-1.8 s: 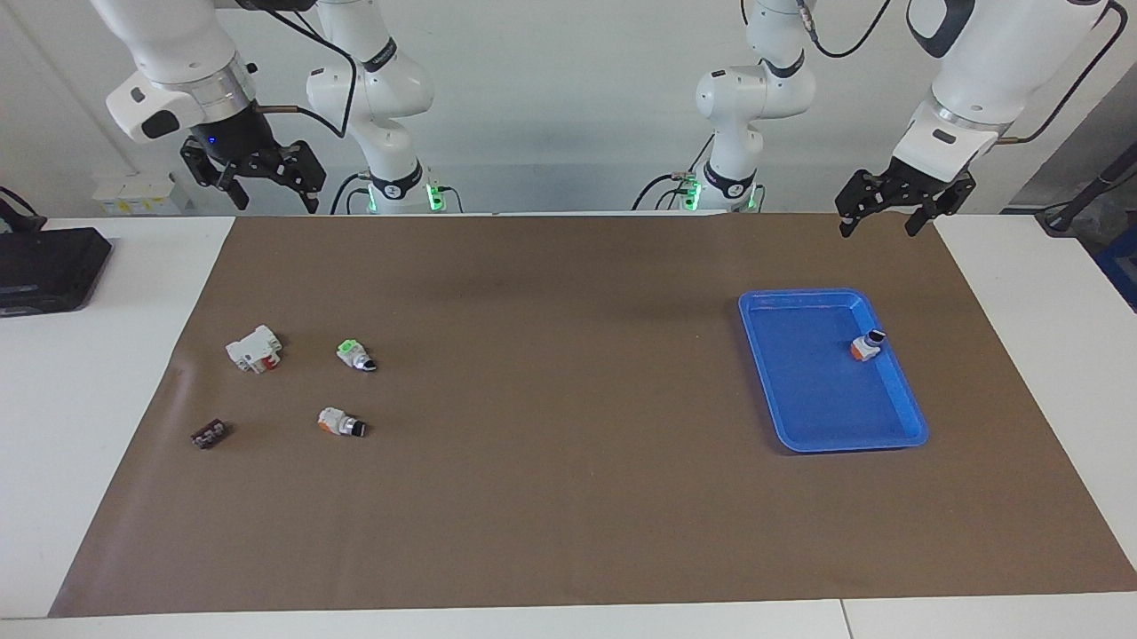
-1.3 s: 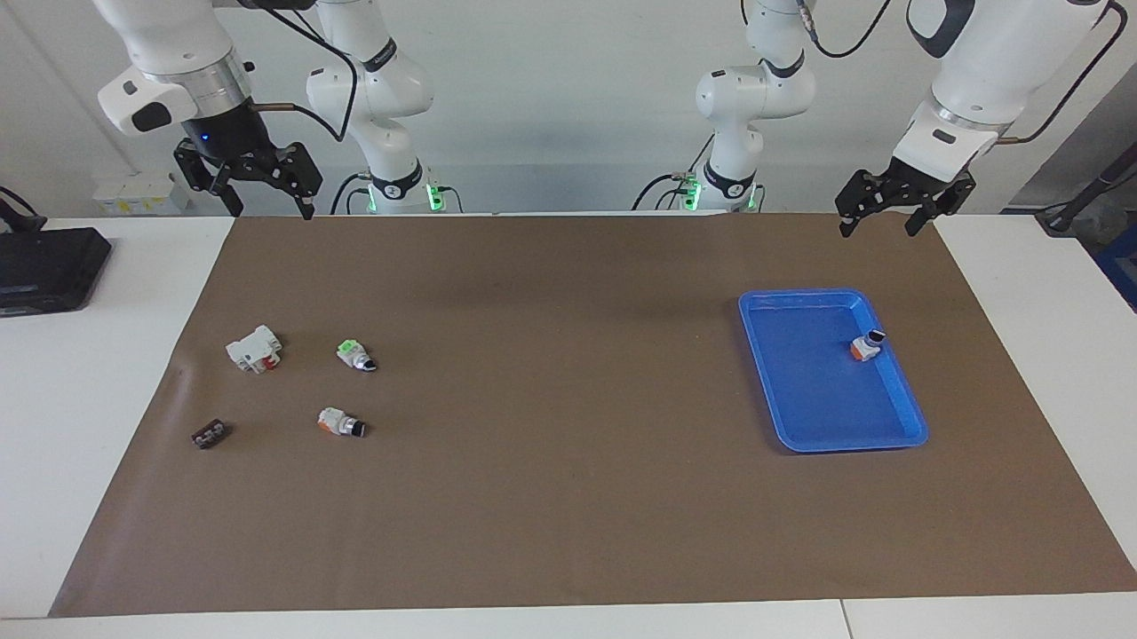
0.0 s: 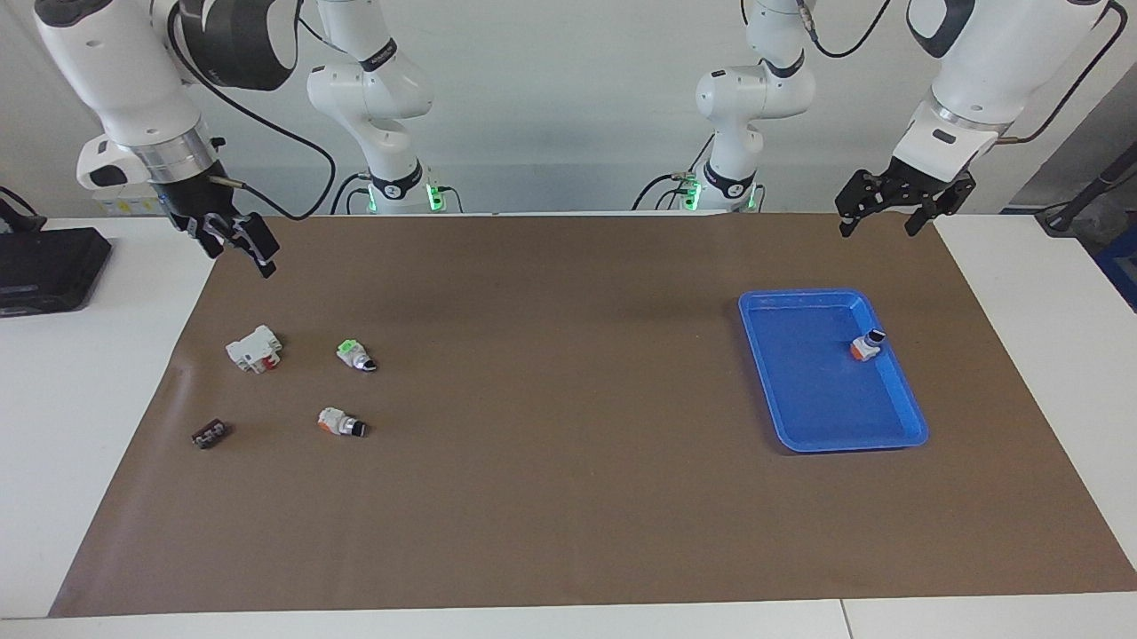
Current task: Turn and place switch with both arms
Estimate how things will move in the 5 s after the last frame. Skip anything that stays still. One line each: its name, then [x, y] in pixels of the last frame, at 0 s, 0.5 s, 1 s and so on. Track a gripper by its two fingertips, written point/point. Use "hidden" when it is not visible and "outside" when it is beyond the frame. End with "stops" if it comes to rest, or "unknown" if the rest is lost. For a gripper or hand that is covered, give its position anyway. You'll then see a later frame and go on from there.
green and white rotary switch: [355, 355] [355, 355] [355, 355] [355, 355] [355, 355] [355, 355] [355, 355] [356, 355] [361, 354] [389, 348] [475, 323]
robot's right gripper: [219, 256]/[269, 274] [230, 260]/[291, 259] [255, 308]/[308, 279] [307, 345]/[343, 311] [335, 361]/[367, 328] [335, 364]/[367, 332] [338, 368]/[369, 337] [336, 369]/[366, 339] [349, 365]/[360, 350] [362, 365]/[369, 347] [465, 345]/[472, 327]

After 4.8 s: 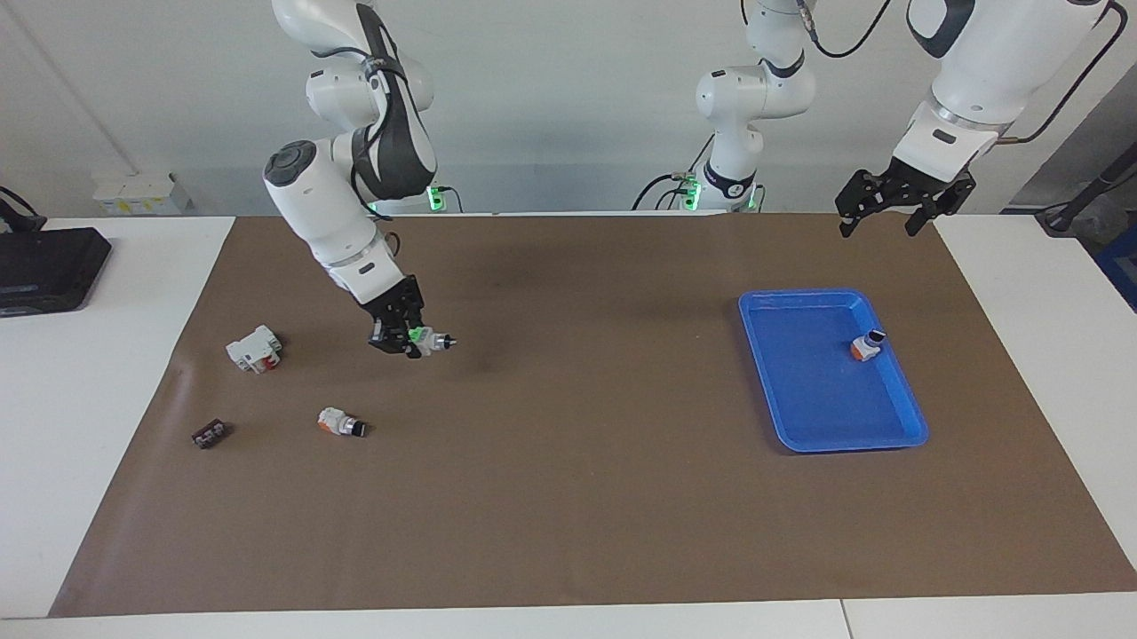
green and white rotary switch: [430, 339] [541, 297] [594, 271] [613, 252] [621, 245] stops
robot's left gripper: [853, 227]/[916, 225] [848, 226]/[911, 224] [796, 233]/[851, 242] [731, 235]/[776, 258] [691, 228]/[730, 259] [659, 215]/[690, 246] [641, 219]/[669, 248] [642, 228]/[668, 255] [639, 228]/[662, 252] [638, 230]/[653, 247] [640, 231]/[650, 242]
robot's right gripper: [419, 357]/[427, 338] [537, 314]/[542, 295] [583, 292]/[588, 276] [597, 274]/[603, 258] [608, 267]/[614, 250] stops

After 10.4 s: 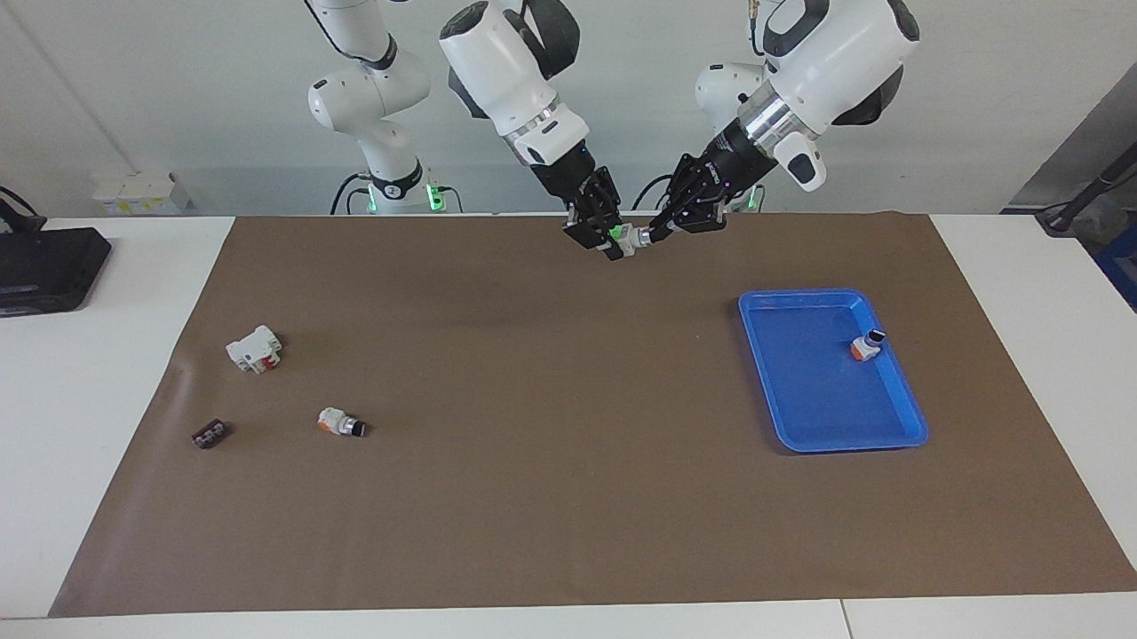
green and white rotary switch: [633, 236] [643, 254] [679, 270] [767, 298] [795, 329] [831, 356] stops
robot's left gripper: [659, 232]/[657, 227] [674, 241]/[672, 235] [707, 257]/[705, 252] [801, 284]/[800, 280] [822, 318]/[823, 314] [856, 346]/[858, 343] [864, 349]/[868, 346] [863, 346]/[871, 344] [874, 345]/[904, 338] [812, 317]/[851, 316] [827, 267]/[870, 265]
robot's right gripper: [619, 258]/[626, 241] [610, 262]/[624, 231] [575, 281]/[599, 243] [439, 342]/[486, 303] [309, 364]/[375, 334] [259, 343]/[331, 327] [227, 295]/[296, 291] [189, 248]/[255, 248] [204, 245]/[267, 249] [207, 243]/[270, 248] [217, 242]/[280, 245]

